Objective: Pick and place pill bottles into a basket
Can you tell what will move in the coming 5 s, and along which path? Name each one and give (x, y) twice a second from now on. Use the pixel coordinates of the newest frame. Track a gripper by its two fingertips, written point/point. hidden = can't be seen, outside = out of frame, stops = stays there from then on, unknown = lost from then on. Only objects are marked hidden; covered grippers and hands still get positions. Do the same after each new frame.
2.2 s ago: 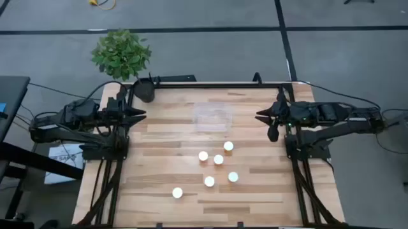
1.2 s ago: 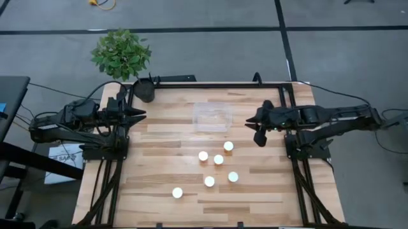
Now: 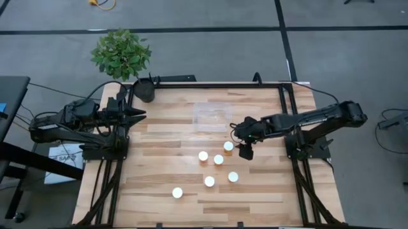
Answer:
robot's right gripper: (236, 147)/(237, 137) (233, 150)/(235, 141) (231, 150)/(232, 140) (231, 150)/(231, 140) (230, 150)/(230, 141) stops

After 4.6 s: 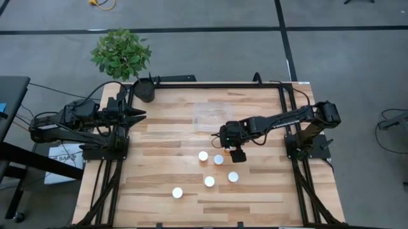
orange pill bottle with white cap: (228, 148) (228, 148) (228, 148) (228, 148) (228, 148) (228, 148) (226, 146) (223, 133) (222, 119) (224, 111) (221, 114)
robot's right gripper: (229, 152)/(227, 140) (230, 152)/(227, 140) (231, 152)/(227, 140) (230, 153)/(227, 142) (230, 152)/(227, 142) (230, 151)/(227, 143) (227, 149)/(224, 141) (225, 140)/(222, 131) (225, 122)/(223, 113) (226, 114)/(224, 105) (222, 117)/(221, 109)

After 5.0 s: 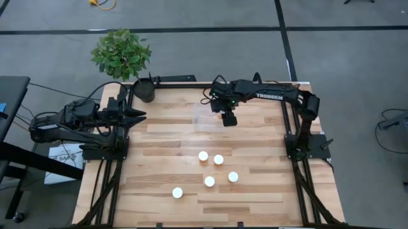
orange pill bottle with white cap: (221, 114) (221, 123) stops
robot's left gripper: (148, 114)/(148, 117) (148, 114)/(148, 117) (148, 114)/(148, 117) (148, 114)/(148, 118) (148, 114)/(148, 118) (148, 114)/(148, 118) (148, 116)/(148, 119) (155, 127)/(155, 131) (156, 128)/(155, 132) (159, 129)/(158, 132) (159, 129)/(158, 132)
robot's right gripper: (222, 117)/(221, 109) (222, 127)/(220, 119) (221, 127)/(219, 119) (222, 128)/(219, 119) (222, 128)/(220, 119) (226, 127)/(224, 118) (225, 120)/(224, 110) (231, 144)/(232, 135) (227, 167)/(230, 156) (239, 186)/(239, 174) (234, 182)/(235, 171)

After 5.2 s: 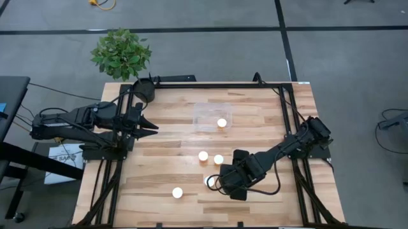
robot's right gripper: (234, 182)/(235, 170) (232, 182)/(233, 168) (232, 185)/(232, 171) (232, 184)/(233, 170) (232, 183)/(234, 170) (234, 183)/(235, 170) (233, 183)/(234, 170) (233, 182)/(234, 170) (233, 181)/(234, 171) (231, 180)/(232, 170) (227, 171)/(228, 161)

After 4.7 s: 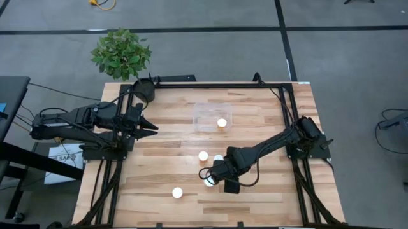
robot's left gripper: (159, 129)/(158, 133) (159, 129)/(158, 133) (159, 129)/(158, 133) (159, 129)/(158, 133) (159, 129)/(158, 133) (159, 129)/(158, 133) (159, 129)/(158, 133) (164, 130)/(164, 133) (173, 135)/(172, 138) (164, 153)/(162, 157) (162, 159)/(160, 163)
robot's right gripper: (230, 177)/(230, 168) (223, 161)/(223, 152) (217, 131)/(219, 122) (216, 111)/(218, 103) (217, 107)/(220, 98) (217, 110)/(219, 104) (218, 116)/(218, 111) (218, 130)/(218, 124) (222, 141)/(222, 135) (218, 156)/(219, 150) (218, 166)/(219, 153)

